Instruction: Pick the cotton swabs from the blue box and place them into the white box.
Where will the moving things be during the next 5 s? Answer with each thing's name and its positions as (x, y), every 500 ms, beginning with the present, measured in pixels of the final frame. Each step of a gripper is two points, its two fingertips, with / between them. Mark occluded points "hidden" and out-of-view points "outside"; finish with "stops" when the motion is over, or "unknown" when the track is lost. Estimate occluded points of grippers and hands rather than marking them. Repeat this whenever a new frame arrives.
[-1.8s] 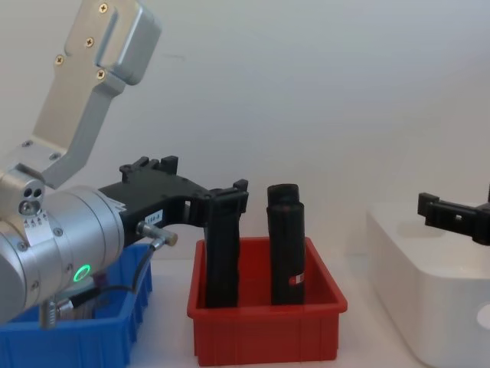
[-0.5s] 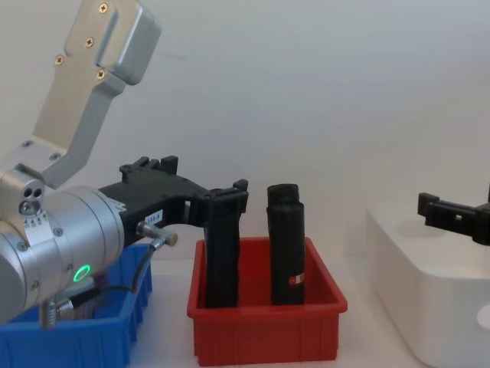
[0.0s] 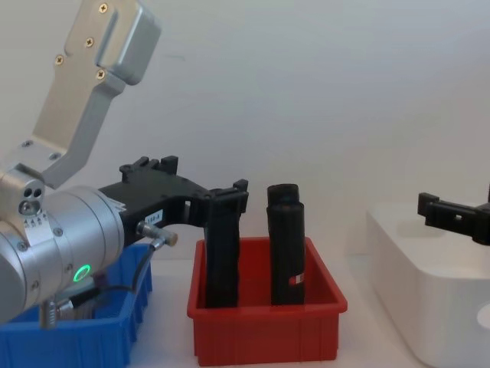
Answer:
cotton swab jar with light blue lid: (73, 306) (73, 306) (73, 306) (73, 306) (73, 306) (73, 306) (73, 306) (73, 306) (73, 306) (74, 296) (98, 257)
left gripper: (171, 165)/(242, 189) (171, 164)/(242, 189) (142, 179)/(211, 199) (112, 193)/(179, 210) (78, 216)/(144, 227) (50, 241)/(116, 252) (35, 264)/(99, 272) (36, 274)/(96, 281) (41, 282)/(96, 287) (60, 272)/(95, 276) (86, 229)/(119, 234)

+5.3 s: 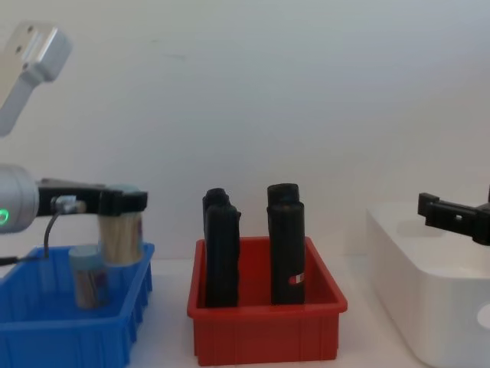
cotton swab jar with light blue lid: (120, 225) (158, 199) (198, 177) (216, 166) (221, 162) stops
left gripper: (109, 195)/(142, 201) (150, 167)/(181, 172) (190, 140)/(221, 143) (208, 125)/(240, 127) (214, 120)/(246, 122) stops
right gripper: (423, 204)/(488, 192) (423, 204)/(488, 192) (423, 204)/(488, 192) (423, 204)/(488, 192) (398, 207)/(466, 192) (328, 210)/(391, 189) (252, 210)/(314, 186) (217, 204)/(281, 179) (204, 195)/(269, 172) (201, 190)/(260, 170) (201, 188)/(240, 173)

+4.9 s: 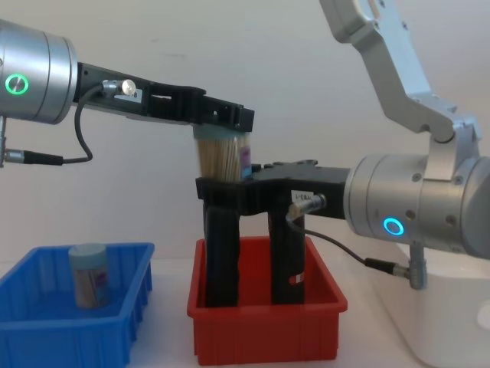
cotton swab jar with light blue lid: (224, 160) (220, 158) (237, 156) (260, 154) (336, 157) (436, 166) (488, 186) (488, 203) hidden hidden hidden
left gripper: (216, 118)/(248, 120) (206, 114)/(253, 120) (199, 113)/(254, 120) (194, 111)/(256, 120) stops
right gripper: (201, 189)/(241, 173) (199, 186)/(233, 173) (216, 186)/(251, 172) (239, 186)/(274, 172) (315, 187)/(351, 174) (414, 192)/(447, 180) (475, 211)/(488, 199) (479, 225)/(488, 214) (465, 227)/(488, 217) (459, 227)/(488, 217) (458, 226)/(488, 215)

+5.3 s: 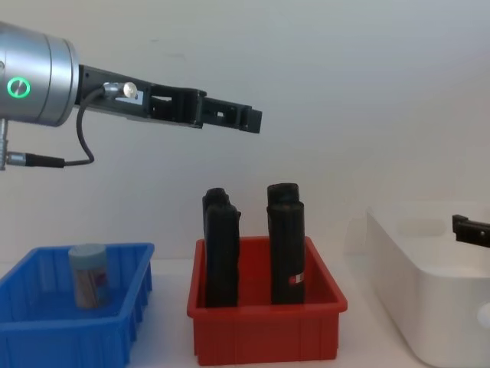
left gripper: (193, 113)/(256, 121) (186, 130)/(252, 144) (180, 148)/(247, 168) (174, 162)/(243, 187) stops
right gripper: (457, 225)/(488, 214) (445, 217)/(488, 206) (433, 210)/(488, 198) (423, 204)/(488, 192) (423, 204)/(488, 192) (423, 204)/(488, 192) (409, 205)/(478, 191) (373, 203)/(436, 187) (340, 212)/(398, 194) (318, 219)/(370, 201) (296, 225)/(345, 207)

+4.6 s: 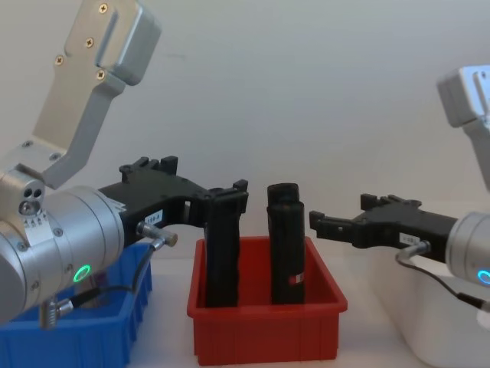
black roll with red label: (286, 255) (286, 255) (286, 255) (286, 255) (283, 246) (286, 219) (312, 171) (366, 140) (442, 147) (469, 175) (484, 270)
right gripper: (314, 220)/(365, 202) (292, 226)/(340, 208) (272, 230)/(318, 212) (261, 230)/(300, 216) (259, 215)/(291, 204) (265, 182)/(293, 174) (293, 130)/(322, 123) (348, 95)/(380, 89) (423, 100)/(457, 95) (450, 127)/(485, 121) (447, 144)/(488, 137)

